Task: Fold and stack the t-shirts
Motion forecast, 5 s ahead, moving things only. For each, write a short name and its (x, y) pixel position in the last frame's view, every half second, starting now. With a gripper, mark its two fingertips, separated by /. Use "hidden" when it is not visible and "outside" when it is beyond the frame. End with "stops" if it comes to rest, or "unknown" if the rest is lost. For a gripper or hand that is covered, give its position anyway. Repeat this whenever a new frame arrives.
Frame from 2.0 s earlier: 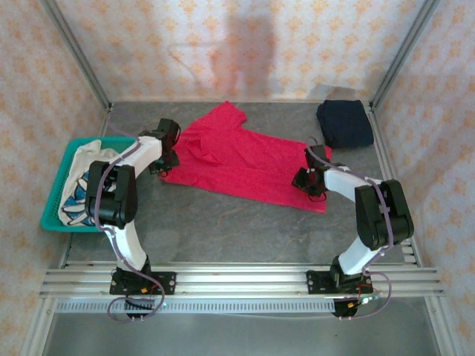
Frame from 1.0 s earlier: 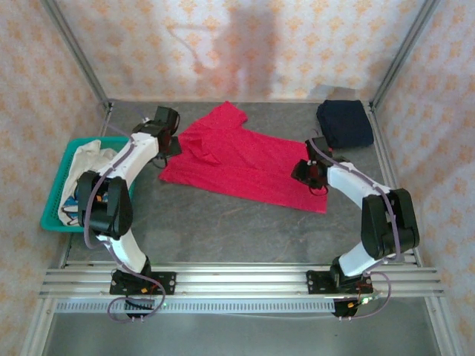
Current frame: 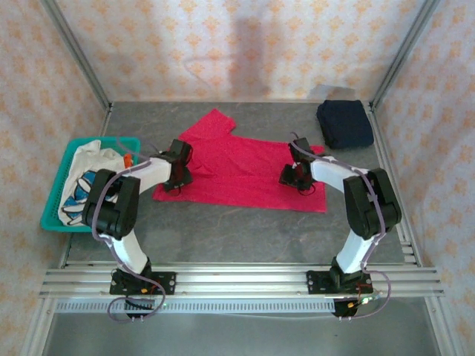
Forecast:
red t-shirt: (237, 168) (232, 179) (230, 186) stops
robot's left gripper: (172, 185)/(184, 180) (165, 209)/(176, 202) (161, 186)/(175, 178) (177, 137)/(194, 131) (189, 126)/(200, 122) (185, 139)/(195, 134) (190, 139)/(195, 137) (188, 138)/(188, 138) (185, 125)/(185, 124) (185, 128)/(185, 128) (185, 129)/(185, 128)
robot's right gripper: (284, 182)/(294, 185) (286, 194)/(296, 197) (282, 172)/(294, 176) (293, 154)/(309, 163) (295, 163)/(311, 172) (295, 164)/(311, 172) (295, 166)/(311, 174) (296, 164)/(311, 172) (305, 148)/(315, 153) stops

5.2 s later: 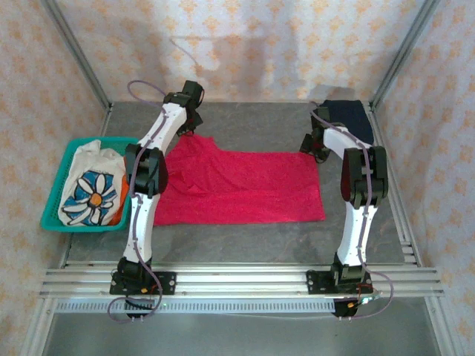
red t-shirt: (230, 184) (230, 185) (230, 185) (231, 184) (232, 188) (233, 196) (233, 201) (233, 202) (233, 202) (234, 201) (236, 198)
robot's left gripper: (185, 129)/(185, 129) (186, 132)/(186, 132) (186, 132)/(186, 132) (177, 131)/(177, 131) (168, 142)/(168, 142) (157, 169)/(157, 169) (150, 194)/(150, 194) (152, 207)/(153, 206) (151, 212)/(152, 212) stops
robot's right gripper: (306, 151)/(316, 155) (307, 153)/(314, 155) (311, 153)/(311, 154) (314, 156)/(314, 156) (316, 161)/(316, 161) (317, 169)/(317, 169) (319, 179)/(319, 180) (319, 186)/(319, 186) (315, 195)/(315, 195) (316, 187)/(316, 187) (314, 165)/(314, 165)

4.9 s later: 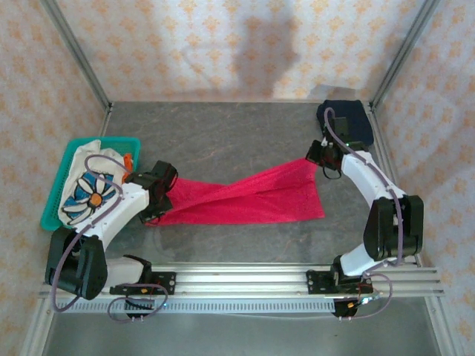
red t-shirt: (237, 197) (234, 201) (232, 202) (229, 202) stops
robot's left gripper: (154, 214)/(154, 214) (154, 215)/(154, 215) (155, 215)/(155, 215) (142, 207)/(159, 199) (155, 205)/(168, 198) (139, 232)/(154, 218) (143, 233)/(155, 217) (154, 223)/(163, 207) (155, 220)/(163, 204) (155, 211)/(166, 196) (172, 204)/(184, 190)
robot's right gripper: (314, 156)/(314, 156) (317, 191)/(317, 191) (317, 198)/(317, 198) (309, 183)/(325, 190) (268, 187)/(284, 189) (208, 200)/(221, 194) (188, 206)/(190, 205) (188, 197)/(188, 197) (187, 190)/(187, 190) (193, 202)/(203, 198) (238, 178)/(248, 178)

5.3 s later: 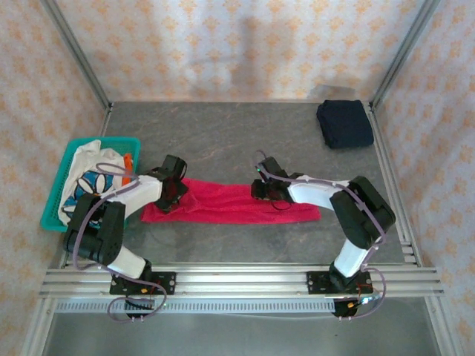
red t-shirt: (227, 201) (230, 194) (233, 188) (236, 182) (236, 182) (236, 183) (242, 180) (246, 178) stops
robot's left gripper: (168, 205)/(179, 192) (188, 164)/(199, 154) (209, 134)/(219, 125) (206, 131)/(220, 121) (183, 129)/(202, 117) (172, 198)/(191, 186) (180, 207)/(199, 196) (204, 220)/(224, 213) (213, 239)/(231, 234) (222, 245)/(238, 241) (228, 247)/(242, 245)
robot's right gripper: (255, 191)/(262, 192) (270, 198)/(276, 199) (255, 196)/(261, 197) (245, 191)/(255, 192) (234, 145)/(245, 146) (213, 135)/(222, 137) (234, 130)/(243, 134) (240, 124)/(251, 128) (275, 176)/(288, 181) (271, 233)/(280, 237) (267, 235)/(273, 238)

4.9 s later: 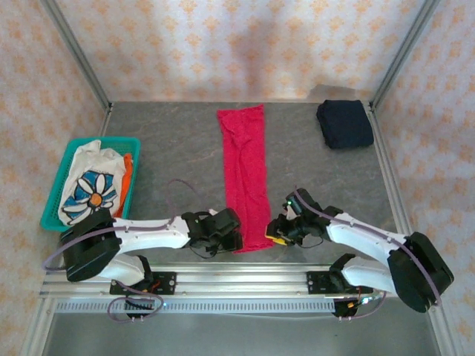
red t-shirt: (246, 178) (246, 178) (246, 178) (246, 178) (246, 177) (244, 170) (244, 162) (244, 154) (244, 154) (245, 151) (245, 150)
robot's left gripper: (226, 247)/(239, 245) (231, 247)/(243, 244) (235, 248)/(240, 247) (236, 248)/(237, 248) (232, 245)/(232, 245) (226, 232)/(227, 232) (227, 193)/(227, 193) (226, 169)/(226, 169) (225, 166)/(225, 166) (226, 161)/(227, 161) (219, 162)/(233, 160)
robot's right gripper: (267, 235)/(273, 239) (269, 237)/(277, 242) (272, 239)/(282, 243) (268, 237)/(275, 241) (270, 240)/(270, 240) (265, 225)/(266, 225) (261, 190)/(261, 190) (262, 169)/(262, 169) (262, 165)/(262, 165) (262, 159)/(262, 159) (260, 156)/(268, 160)

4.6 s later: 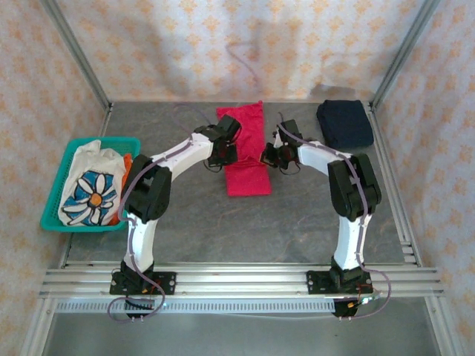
robot's left gripper: (226, 161)/(226, 161) (217, 161)/(234, 159) (189, 161)/(215, 154) (179, 181)/(206, 173) (187, 179)/(213, 172) (197, 180)/(223, 174) (199, 180)/(224, 175) (202, 183)/(227, 178) (222, 183)/(233, 180) (229, 177)/(236, 175) (229, 176)/(229, 176)
robot's right gripper: (262, 161)/(262, 161) (261, 152)/(270, 156) (238, 160)/(248, 162) (231, 153)/(240, 156) (252, 147)/(261, 150) (258, 158)/(265, 160) (264, 160)/(264, 160) (264, 162)/(265, 162) (263, 155)/(274, 158) (265, 158)/(276, 161) (267, 159)/(279, 162)

